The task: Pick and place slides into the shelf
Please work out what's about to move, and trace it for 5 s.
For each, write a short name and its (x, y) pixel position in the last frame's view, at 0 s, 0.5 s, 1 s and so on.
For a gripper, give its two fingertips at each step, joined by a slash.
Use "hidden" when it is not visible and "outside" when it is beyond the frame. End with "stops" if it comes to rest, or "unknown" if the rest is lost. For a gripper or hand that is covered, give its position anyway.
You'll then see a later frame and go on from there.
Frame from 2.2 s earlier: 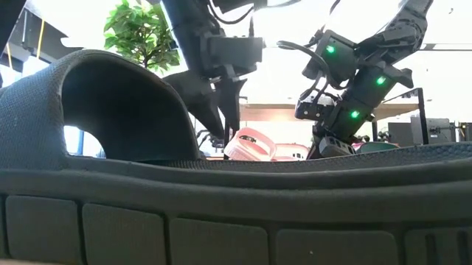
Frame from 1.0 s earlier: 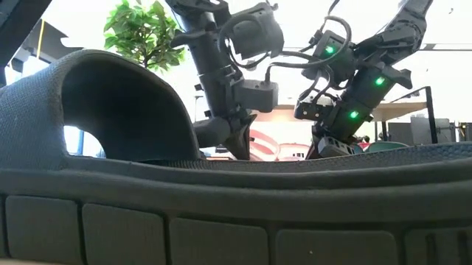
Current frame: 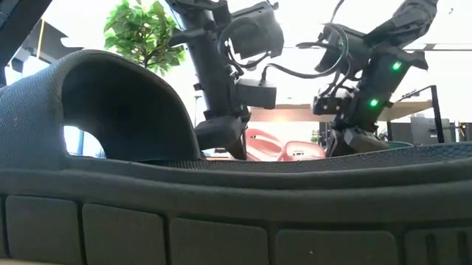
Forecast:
robot's left gripper: (243, 154)/(243, 154) (257, 150)/(257, 150) (265, 141)/(265, 141) (265, 145)/(265, 145) (252, 140)/(252, 140) (247, 141)/(247, 141) (241, 143)/(241, 143) (220, 144)/(220, 144) (198, 135)/(198, 135) (192, 137)/(192, 137) (191, 137)/(191, 137)
robot's right gripper: (332, 167)/(332, 167) (332, 167)/(332, 167) (333, 169)/(333, 169) (319, 164)/(319, 164) (322, 165)/(322, 165) (324, 165)/(324, 165) (321, 165)/(321, 159) (307, 147)/(306, 139) (278, 150)/(276, 141) (272, 168)/(268, 157) (272, 167)/(272, 164)

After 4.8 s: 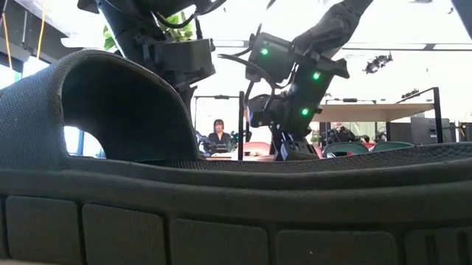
robot's right gripper: (274, 168)/(272, 160) (273, 165)/(273, 165) (273, 161)/(273, 161) (275, 162)/(275, 162) (276, 165)/(276, 164) (270, 169)/(274, 162) (273, 164)/(276, 153) (296, 144)/(295, 135) (402, 120)/(402, 120) outside (452, 180)/(452, 180)

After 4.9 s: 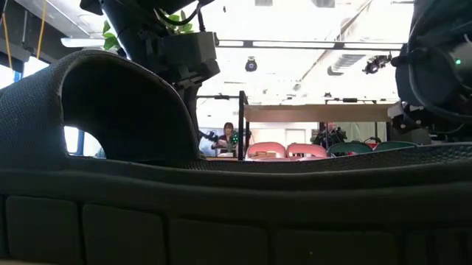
robot's right gripper: (454, 180)/(454, 180) (431, 172)/(431, 172) (428, 172)/(428, 172) (429, 168)/(429, 168) (388, 168)/(388, 168) (368, 168)/(368, 168) (367, 168)/(367, 168) (331, 165)/(331, 165) (324, 162)/(324, 162) (323, 164)/(323, 164) (407, 176)/(407, 176)

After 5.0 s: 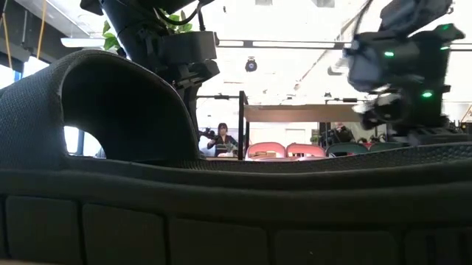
robot's left gripper: (197, 136)/(197, 136) (197, 136)/(197, 136) (198, 136)/(198, 136) (199, 135)/(199, 135) (205, 126)/(205, 126) (179, 73)/(179, 73) (167, 66)/(167, 66) (166, 66)/(166, 66) (168, 64)/(168, 64) stops
robot's right gripper: (407, 176)/(407, 176) (424, 178)/(424, 178) (425, 173)/(425, 173) (388, 166)/(388, 166) (288, 69)/(288, 69) (262, 97)/(255, 91) (218, 137)/(208, 115) (202, 171)/(190, 150) (194, 172)/(185, 151) (189, 160)/(189, 159) (197, 136)/(197, 136)

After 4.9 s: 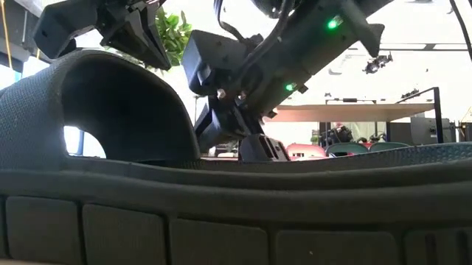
black slide: hidden (181, 90) (233, 35) (276, 14) (305, 44) (334, 74) (350, 92) stops
robot's left gripper: (170, 63)/(170, 63) (163, 61)/(163, 61) (161, 59)/(161, 59) (160, 59)/(160, 59) (161, 59)/(161, 59) (163, 57)/(163, 57) (168, 52)/(168, 52) stops
robot's right gripper: (194, 142)/(194, 141) (212, 100)/(212, 100) (243, 31)/(243, 31) (291, 4)/(291, 4) (348, 53)/(348, 53) (367, 85)/(367, 85) (367, 92)/(367, 92) (362, 96)/(362, 96) (361, 97)/(359, 92) (361, 99)/(359, 89) (362, 101)/(360, 88)

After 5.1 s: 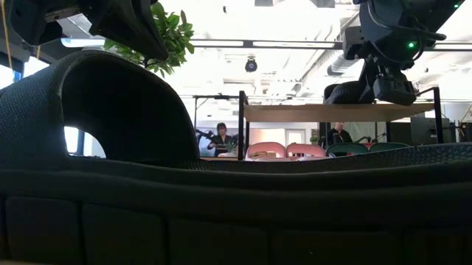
black slide: (221, 180) (221, 180) (221, 180) (221, 180) (221, 180) (221, 180) (221, 180) (221, 180) (214, 174) (210, 131) (206, 87)
robot's left gripper: (168, 52)/(168, 52) (169, 51)/(169, 51) (169, 51)/(169, 51) (169, 51)/(169, 51) (170, 49)/(170, 49) (174, 46)/(174, 46) (174, 46)/(174, 46) (173, 46)/(173, 46) (173, 46)/(173, 46) (173, 46)/(173, 46) (174, 27)/(174, 27)
robot's right gripper: (362, 101)/(360, 87) (363, 102)/(361, 88) (361, 100)/(360, 82) (353, 89)/(354, 70) (366, 52)/(360, 58) outside outside/(387, 36) outside/(359, 120) (428, 221)/(350, 136) (359, 159)/(347, 143) (322, 100)/(319, 94)

